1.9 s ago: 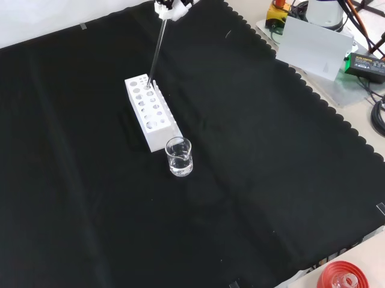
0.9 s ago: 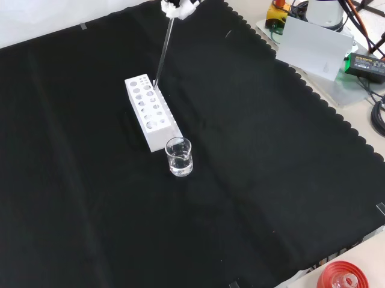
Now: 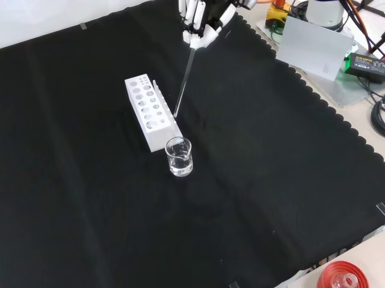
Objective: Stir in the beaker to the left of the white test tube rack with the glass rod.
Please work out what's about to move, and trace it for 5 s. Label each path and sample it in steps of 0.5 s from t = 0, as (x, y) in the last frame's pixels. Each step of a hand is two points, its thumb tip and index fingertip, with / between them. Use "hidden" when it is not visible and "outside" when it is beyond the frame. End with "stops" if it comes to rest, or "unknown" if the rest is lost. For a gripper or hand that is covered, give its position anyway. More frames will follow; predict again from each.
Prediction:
glass rod: (185, 79) (188, 91) (186, 101) (183, 110) (181, 119) (183, 128) (182, 139) (178, 139) (178, 136) (183, 137) (176, 135)
white robot hand: (197, 45)/(192, 43) (200, 59)/(195, 56) (197, 70)/(192, 67) (194, 80)/(188, 78) (191, 91)/(185, 89) (192, 101)/(187, 99) (189, 115)/(183, 113) (185, 116)/(180, 114) (185, 112)/(179, 110) (190, 114)/(185, 112) (182, 112)/(176, 110)

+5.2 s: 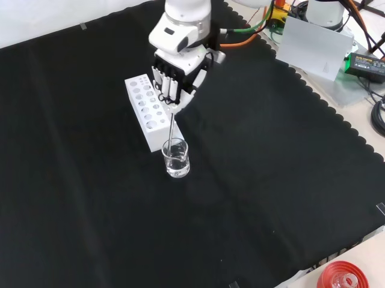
glass rod: (171, 134) (176, 135) (181, 137) (171, 138) (176, 132) (178, 137) (177, 135) (176, 131) (174, 133) (170, 140) (170, 133)
white robot hand: (176, 110)/(170, 108) (181, 112)/(175, 110) (186, 114)/(181, 113) (174, 115)/(169, 113) (180, 107)/(175, 106) (181, 114)/(176, 113) (180, 112)/(175, 110) (179, 106)/(174, 105) (176, 109)/(171, 108) (173, 117)/(167, 115) (173, 109)/(167, 108)

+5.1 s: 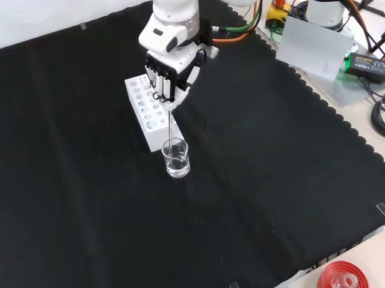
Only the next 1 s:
glass rod: (170, 131) (174, 138) (177, 145)
white robot hand: (173, 107)/(167, 106) (176, 115)/(171, 114) (180, 123)/(174, 122)

